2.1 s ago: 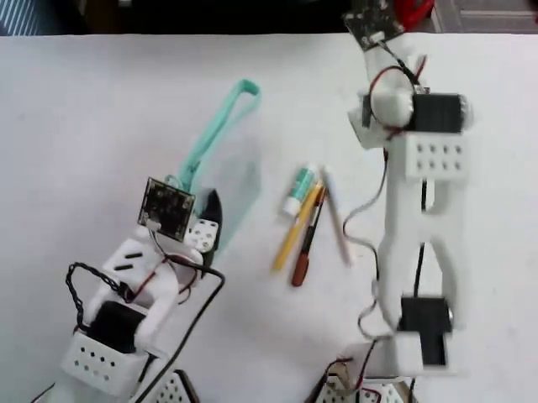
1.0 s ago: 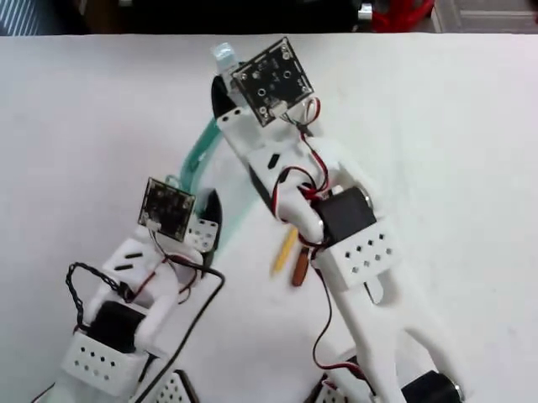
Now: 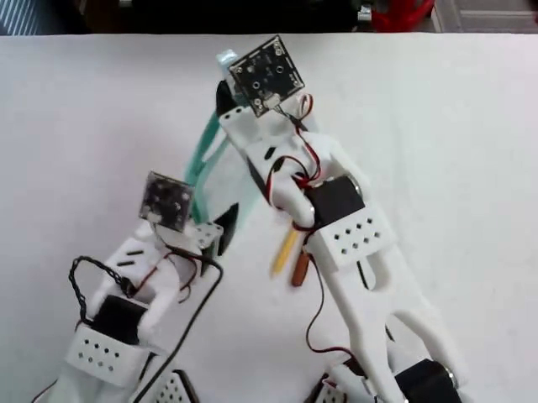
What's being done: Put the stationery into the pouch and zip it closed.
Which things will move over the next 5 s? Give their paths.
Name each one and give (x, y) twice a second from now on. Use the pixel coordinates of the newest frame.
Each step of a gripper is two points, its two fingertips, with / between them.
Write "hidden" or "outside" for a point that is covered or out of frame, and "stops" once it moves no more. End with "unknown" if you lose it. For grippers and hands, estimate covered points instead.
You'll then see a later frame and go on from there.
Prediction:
pastel blue and pink pen: hidden hidden hidden hidden (337, 216) (337, 216) (337, 216) (338, 216) (341, 210) (350, 184) (359, 157)
left gripper: (233, 199)/(238, 202) (239, 196)/(244, 199) (239, 196)/(244, 199) (239, 196)/(244, 199) (239, 196)/(244, 199) (239, 196)/(244, 199) (240, 196)/(245, 200) (243, 199)/(248, 202) stops
right gripper: (223, 81)/(245, 72) (223, 83)/(245, 74) (228, 92)/(263, 76) (259, 95)/(296, 81) (335, 151)/(367, 141) (328, 174)/(354, 166) (323, 192)/(343, 187) (326, 194)/(338, 190) (330, 188)/(340, 185) (340, 165)/(352, 161) (350, 142)/(363, 137)

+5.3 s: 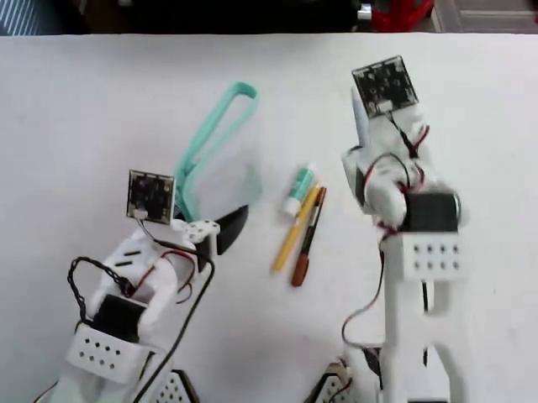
pastel blue and pink pen: (365, 141) (319, 116) (273, 92) (227, 67) (217, 56) hidden hidden hidden hidden hidden hidden
right gripper: (356, 128)/(370, 123) (310, 107)/(325, 99) (263, 86)/(280, 76) (216, 65)/(235, 53) (202, 47)/(223, 37) (201, 49)/(224, 37) (209, 65)/(233, 49) (217, 82)/(243, 62) (241, 97)/(269, 76) (276, 112)/(306, 92) (309, 159)/(338, 147)

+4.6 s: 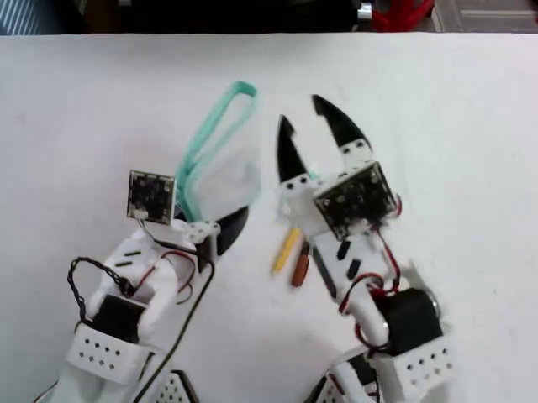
brown and black marker: (309, 237) (309, 237) (309, 237) (309, 237) (313, 238) (324, 241) (322, 239) (321, 231) (330, 217) (349, 188) (355, 167)
right gripper: (282, 115)/(314, 95) (316, 170)/(344, 160) (315, 192)/(338, 186) (313, 198)/(333, 194) (317, 200)/(330, 197) (319, 201)/(328, 199) (315, 198)/(325, 196) (310, 191)/(322, 187) (322, 181)/(334, 175) (347, 159)/(361, 155) (354, 146)/(374, 144)

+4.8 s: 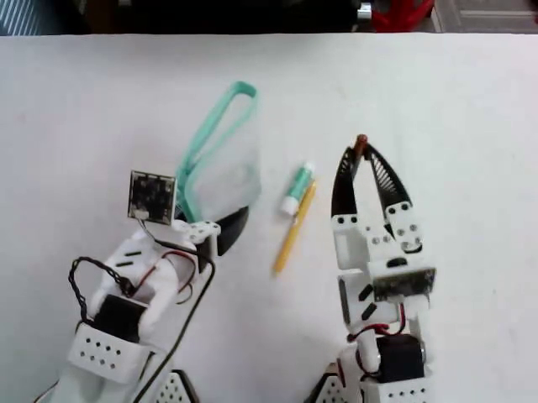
translucent pouch with teal zipper: (220, 160) (220, 160) (230, 166) (237, 170) (237, 170) (237, 170) (237, 170) (237, 170) (237, 170) (237, 170) (222, 160)
brown and black marker: (351, 172) (360, 159) (298, 98) (249, 48) (249, 44) (245, 54) (246, 84) (264, 123) hidden hidden hidden
left gripper: (244, 202)/(249, 206) (244, 202)/(249, 206) (248, 207)/(253, 211) (252, 212)/(257, 215) (252, 212)/(257, 215) (252, 212)/(257, 215) (252, 212)/(257, 215) (252, 212)/(257, 215) (252, 212)/(257, 215) (252, 212)/(257, 215) (240, 196)/(245, 199)
right gripper: (350, 148)/(367, 144) (361, 144)/(385, 143) (290, 70)/(310, 65) (232, 9)/(250, 2) (231, 6)/(250, 0) (228, 16)/(246, 8) (231, 50)/(247, 42) (251, 92)/(272, 80) (259, 98)/(299, 75) (315, 114)/(354, 99) (308, 180)/(338, 172)

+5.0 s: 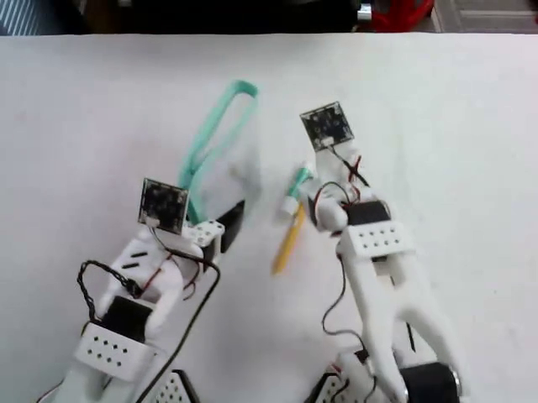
green and white glue stick: (298, 188) (298, 188) (298, 188) (297, 186) (305, 183) (308, 181) (304, 180) (300, 178) (306, 175) (314, 170) (323, 166)
yellow pen: (295, 228) (295, 228) (295, 228) (307, 229) (318, 230) stops
right gripper: (308, 180)/(338, 172) (298, 174)/(325, 174) (293, 177)/(319, 177) (292, 177)/(315, 177) (309, 175)/(330, 176) (314, 174)/(333, 175) (304, 174)/(323, 174) (294, 174)/(313, 172) (297, 170)/(317, 169) (304, 166)/(323, 164) (310, 161)/(330, 160)

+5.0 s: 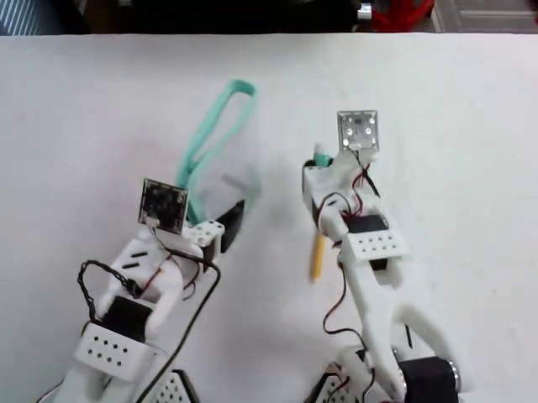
translucent pouch with teal zipper: (220, 159) (220, 159) (220, 159) (225, 161) (229, 164) (232, 165) stops
green and white glue stick: (323, 166) (319, 169) (316, 171) (306, 161) (297, 151) (282, 134) (259, 110) (240, 92) hidden hidden hidden
left gripper: (240, 196)/(245, 199) (240, 196)/(245, 199) (240, 196)/(245, 199) (243, 199)/(248, 202) (247, 201)/(252, 205) stops
right gripper: (310, 161)/(330, 160) (308, 163)/(329, 160) (305, 165)/(327, 160) (294, 157)/(320, 148) (282, 149)/(313, 136) (266, 133)/(299, 118) (243, 106)/(271, 90) (224, 86)/(249, 70) (245, 87)/(280, 67) (280, 97)/(323, 77) (329, 146)/(366, 139)

